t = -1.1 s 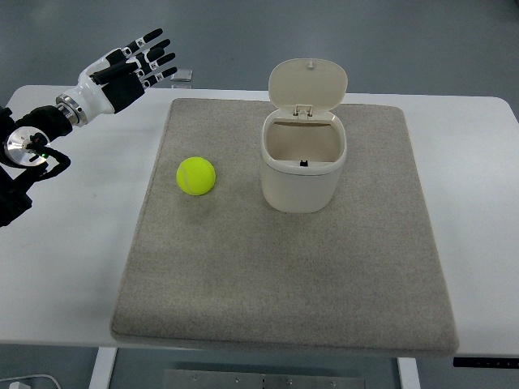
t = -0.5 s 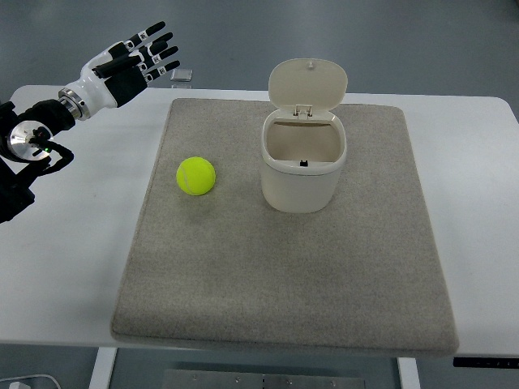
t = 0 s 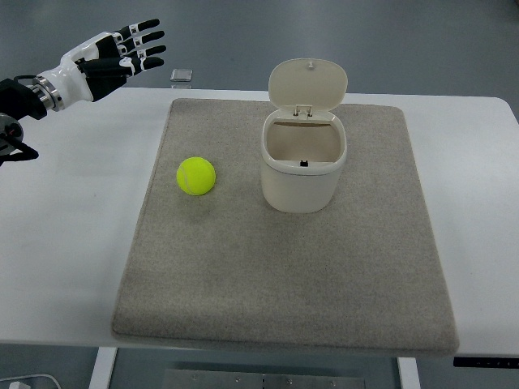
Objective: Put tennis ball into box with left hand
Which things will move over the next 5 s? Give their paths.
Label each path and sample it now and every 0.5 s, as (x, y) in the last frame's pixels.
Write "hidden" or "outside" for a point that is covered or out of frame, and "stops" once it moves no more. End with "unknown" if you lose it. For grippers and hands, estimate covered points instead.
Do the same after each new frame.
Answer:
yellow tennis ball: (195, 176) (195, 176) (195, 176) (195, 176) (195, 176) (194, 163) (210, 136) (250, 126) (288, 130) (301, 141) (308, 153)
robot's left hand: (161, 48) (162, 100) (173, 145) (201, 167) (201, 172) (196, 185) (217, 141) (266, 127) (291, 141) (311, 127) (306, 119)

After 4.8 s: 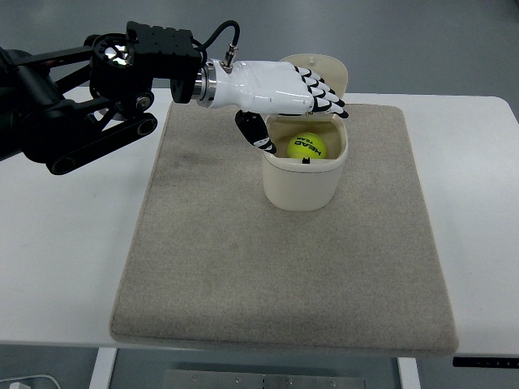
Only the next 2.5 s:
yellow tennis ball: (307, 151) (310, 156) (313, 160) stops
robot's left hand: (306, 125) (289, 80) (213, 5) (188, 34) (190, 65) (178, 54)

